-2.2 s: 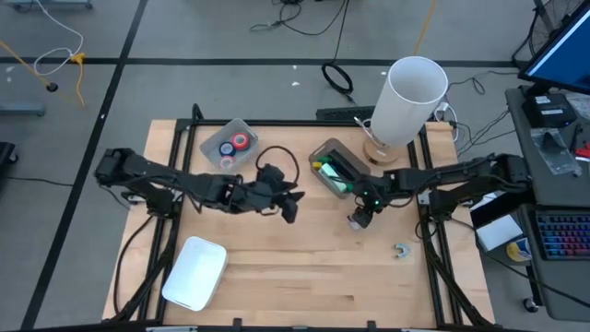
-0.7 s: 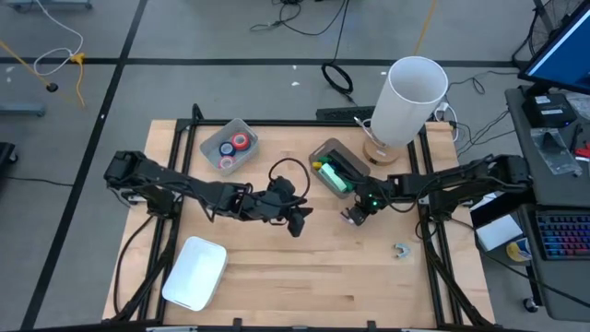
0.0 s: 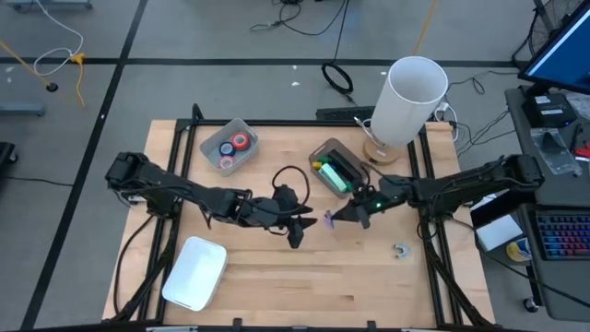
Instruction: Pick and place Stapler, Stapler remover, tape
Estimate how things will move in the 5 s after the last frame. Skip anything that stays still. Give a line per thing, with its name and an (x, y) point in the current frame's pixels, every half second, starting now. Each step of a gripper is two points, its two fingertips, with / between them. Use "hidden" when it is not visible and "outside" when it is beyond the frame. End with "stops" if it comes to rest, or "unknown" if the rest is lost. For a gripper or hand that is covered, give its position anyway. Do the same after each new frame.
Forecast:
purple staple remover: (329, 219) (327, 215) (328, 214) (328, 211) (328, 210) (324, 215) (301, 217) (262, 239) (220, 267) (187, 288) (190, 283)
robot's left gripper: (313, 210)/(318, 219) (319, 211)/(323, 220) (322, 203)/(326, 213) (325, 205)/(326, 208) (327, 207)/(327, 207) (323, 213)/(323, 213) (305, 211)/(305, 211) (242, 261)/(242, 261) (201, 273)/(201, 273) (191, 282)/(191, 282) (194, 275)/(195, 275)

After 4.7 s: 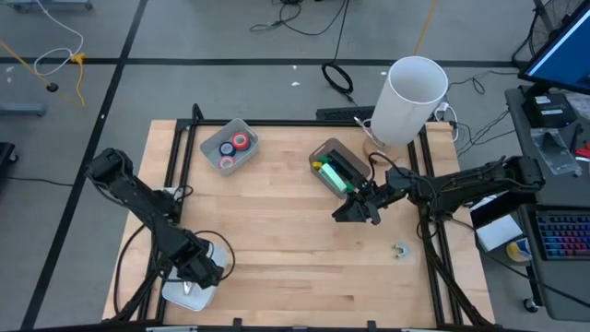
light blue staple remover: (402, 250) (402, 250) (402, 250) (402, 250) (402, 250) (402, 250) (402, 250) (402, 250) (403, 253) (405, 253) (390, 250)
robot's left gripper: (191, 280)/(191, 280) (195, 275)/(195, 275) (194, 275)/(200, 277) (231, 240)/(235, 242) (275, 209)/(278, 214) (280, 197)/(282, 201) (280, 193)/(282, 196) stops
robot's right gripper: (335, 219)/(332, 216) (335, 219)/(332, 216) (335, 219)/(333, 216) (355, 242)/(349, 240) (379, 263)/(379, 261) (398, 246)/(402, 243) (403, 243)/(407, 238) (399, 246)/(402, 240) (401, 248)/(404, 243) (402, 246)/(402, 246) (388, 248)/(388, 248)

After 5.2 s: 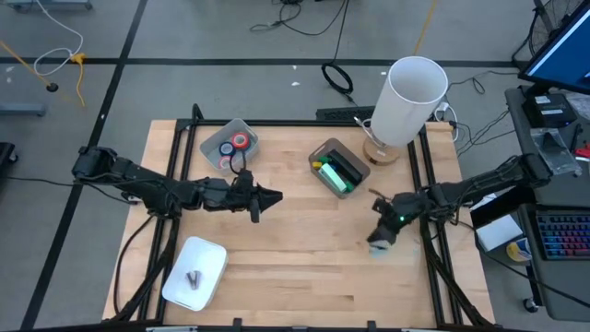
light blue staple remover: (379, 248) (354, 206) (346, 198) stops
robot's left gripper: (283, 194)/(284, 197) (300, 199)/(300, 203) (328, 200)/(328, 205) (339, 207)/(339, 212) (340, 205)/(340, 210) (340, 210)/(339, 215) (337, 217)/(337, 221) (339, 203)/(339, 208) (339, 202)/(339, 206) (337, 206)/(337, 210) (338, 208)/(338, 212)
robot's right gripper: (370, 243)/(370, 243) (348, 196)/(348, 196) (342, 185)/(342, 185) stops

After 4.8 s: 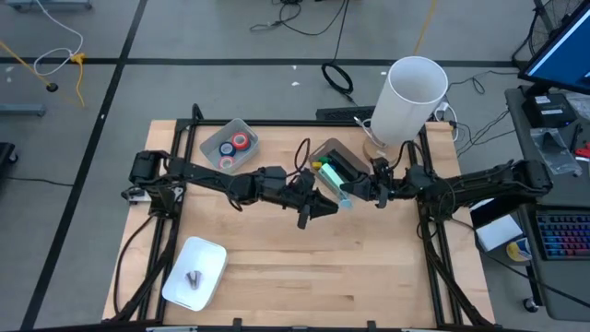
light blue staple remover: (345, 200) (344, 199) (343, 197) (343, 194) (343, 194) (331, 207) (246, 237) (221, 248) (216, 254) (211, 259) (211, 260)
robot's left gripper: (338, 208)/(337, 212) (338, 206)/(338, 210) (339, 199)/(339, 203) (339, 194)/(339, 195) (339, 194)/(339, 195) (334, 206)/(334, 206) (256, 235)/(256, 235) (206, 259)/(206, 260) (210, 261)/(211, 261) stops

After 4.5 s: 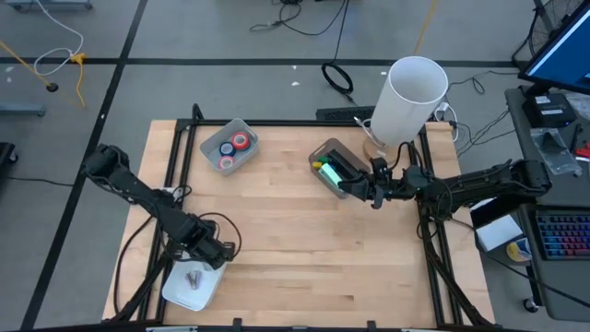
robot's left gripper: (208, 259)/(211, 259) (205, 259)/(214, 259) (228, 241)/(235, 245) (222, 175)/(226, 181) (204, 158)/(207, 164) (212, 164)/(214, 171) (220, 171)/(222, 178) (226, 167)/(228, 174) (225, 169)/(227, 175) (225, 168)/(227, 175) (223, 165)/(226, 171)
robot's right gripper: (339, 185)/(338, 184) (339, 185)/(338, 184) (339, 185)/(338, 184) (353, 197)/(350, 194) (373, 187)/(372, 184) (385, 182)/(384, 179) (385, 182)/(384, 179) (385, 179)/(385, 176) (379, 181)/(379, 178) (370, 183)/(371, 181) (370, 182)/(371, 179)

